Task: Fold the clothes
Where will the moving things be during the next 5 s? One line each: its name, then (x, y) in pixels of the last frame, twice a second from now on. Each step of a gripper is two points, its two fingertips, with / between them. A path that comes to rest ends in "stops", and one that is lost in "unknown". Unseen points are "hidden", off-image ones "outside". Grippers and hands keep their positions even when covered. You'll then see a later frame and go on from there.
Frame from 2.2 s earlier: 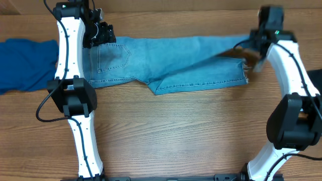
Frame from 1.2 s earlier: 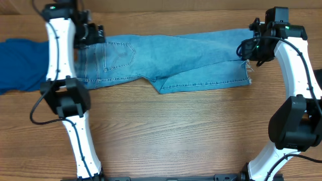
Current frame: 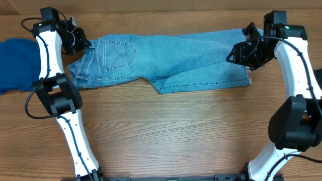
light blue denim jeans: (165, 60) (166, 59) (176, 61) (170, 70) (165, 81) (162, 90) (162, 95) (159, 96) (158, 99) (156, 101) (156, 96)
robot's left gripper: (90, 43)/(90, 43) (93, 40)/(93, 40) (120, 46)/(120, 46) (115, 78)/(115, 78) (116, 106)/(116, 106) (118, 136)/(119, 136) (114, 135)/(124, 134) (124, 124)/(128, 123) (112, 118)/(129, 113) (103, 107)/(105, 106) (106, 111)/(107, 110)

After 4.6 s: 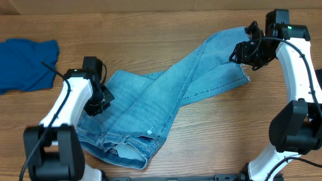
light blue denim jeans: (156, 102) (156, 95) (157, 88) (157, 86) (157, 86) (155, 81) (153, 76) stops
robot's left gripper: (103, 109)/(104, 109) (106, 109)/(107, 109) (99, 53)/(101, 52) (95, 67)/(96, 66) (100, 90)/(103, 89) (102, 64)/(103, 63) (100, 42)/(103, 42) (98, 30)/(105, 29) (156, 51)/(161, 52) (153, 63)/(157, 63) (150, 61)/(154, 62)
robot's right gripper: (229, 60)/(241, 62) (229, 60)/(241, 63) (229, 61)/(241, 64) (229, 63)/(241, 66) (229, 63)/(241, 65) (229, 63)/(241, 66) (229, 58)/(242, 61) (245, 44)/(261, 51) (237, 39)/(250, 47) (198, 41)/(211, 49) (211, 39)/(224, 48)

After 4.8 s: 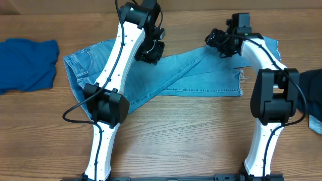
light blue denim jeans: (152, 75) (152, 75) (152, 75) (152, 75) (152, 75) (147, 78) (144, 81) (146, 84) stops
robot's left gripper: (151, 62)/(155, 63) (148, 60)/(153, 61) (148, 61)/(152, 61) (148, 62)/(152, 62) (145, 44)/(151, 45) (136, 37)/(142, 38) (135, 37)/(142, 38) (122, 26)/(133, 28) (113, 23)/(126, 26) stops
robot's right gripper: (206, 40)/(219, 48) (208, 38)/(219, 46) (209, 40)/(218, 50) (212, 43)/(216, 49) (214, 48)/(214, 48) (229, 53)/(229, 53) (231, 87)/(231, 87) (234, 93)/(234, 93) (233, 76)/(245, 79) (237, 53)/(254, 59) (222, 67)/(236, 71)

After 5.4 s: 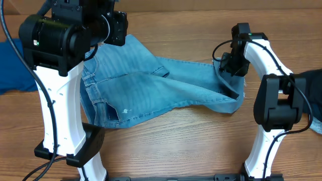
light blue denim jeans: (147, 85) (148, 85) (151, 86) (153, 86) (154, 86) (154, 86) (154, 86) (154, 86) (153, 85) (152, 84) (152, 82)
robot's right gripper: (222, 71)/(233, 74) (235, 77)/(235, 77) (266, 75)/(267, 75) (291, 89)/(296, 94) (290, 84)/(296, 90) (248, 56)/(251, 58) (249, 91)/(255, 94) (245, 84)/(263, 92) (242, 92)/(257, 99) (243, 93)/(243, 94) (247, 54)/(248, 54)

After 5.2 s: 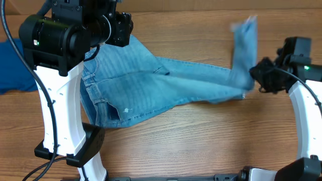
robot's left gripper: (115, 24)/(132, 27) (116, 24)/(132, 27) (137, 31)/(153, 37) (131, 30)/(149, 36) (132, 30)/(150, 36) (134, 31)/(151, 37) (135, 31)/(152, 37) (134, 31)/(152, 37) (134, 31)/(152, 37) (135, 31)/(152, 38) (137, 32)/(155, 39)
robot's right gripper: (251, 74)/(257, 80) (261, 74)/(267, 79) (238, 80)/(238, 80) (253, 97)/(256, 99) (226, 78)/(240, 95) (223, 85)/(232, 103) (223, 86)/(227, 94) (222, 55)/(222, 55) (226, 81)/(226, 81) (229, 26)/(229, 26) (216, 64)/(217, 64)

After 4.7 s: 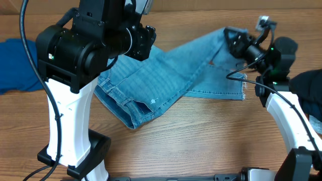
light blue denim jeans: (155, 73) (152, 77) (152, 77) (152, 77) (152, 77) (154, 74) (157, 72) (156, 76) (150, 79) (144, 83) (141, 86)
robot's left gripper: (137, 32)/(154, 38) (142, 38)/(157, 43) (147, 84)/(160, 88) (144, 116)/(158, 123) (137, 111)/(151, 119) (138, 116)/(139, 116) (110, 92)/(110, 92) (88, 80)/(88, 80) (69, 81)/(69, 81) (48, 78)/(49, 78) (44, 77)/(44, 77)
robot's right gripper: (224, 33)/(224, 33) (216, 67)/(217, 67) (221, 58)/(223, 59) (222, 57)/(224, 57) (222, 57)/(224, 57) (222, 57)/(224, 57) (224, 64)/(226, 65) (228, 69)/(230, 70) (226, 86)/(228, 87) (227, 92)/(235, 96) (214, 93)/(223, 98)

